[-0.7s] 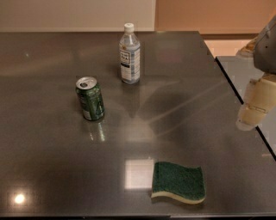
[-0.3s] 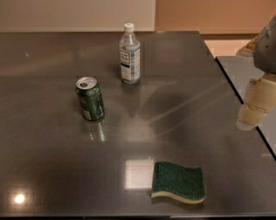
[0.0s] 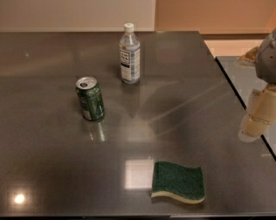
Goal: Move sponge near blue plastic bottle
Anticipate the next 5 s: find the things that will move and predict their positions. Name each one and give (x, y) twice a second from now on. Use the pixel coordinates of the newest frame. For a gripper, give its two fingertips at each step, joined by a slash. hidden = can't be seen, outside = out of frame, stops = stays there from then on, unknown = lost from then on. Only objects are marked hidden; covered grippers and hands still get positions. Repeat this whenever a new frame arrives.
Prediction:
green and yellow sponge: (178, 182) (178, 182) (178, 182) (178, 182) (178, 182) (178, 184) (178, 186) (178, 170) (177, 154) (176, 134) (171, 112)
robot gripper: (236, 62)/(245, 138) (222, 84)/(235, 167) (204, 106)/(220, 193) (188, 125)/(205, 213) (181, 138)/(198, 218) (178, 152)/(190, 214) (176, 165)/(182, 208) (176, 150)/(180, 189) (176, 135)/(179, 170) (175, 117)/(176, 148) (172, 98)/(172, 124)

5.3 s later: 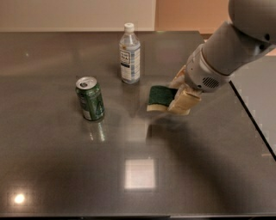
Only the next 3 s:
green and yellow sponge: (169, 100) (164, 93) (160, 89) (157, 86) (154, 84) (152, 84) (152, 86)
robot gripper: (169, 87)/(169, 110) (165, 81)/(164, 102) (160, 77)/(160, 96) (158, 75)/(157, 93) (156, 73)/(154, 91) (154, 73)/(152, 91) (154, 76)/(151, 94)

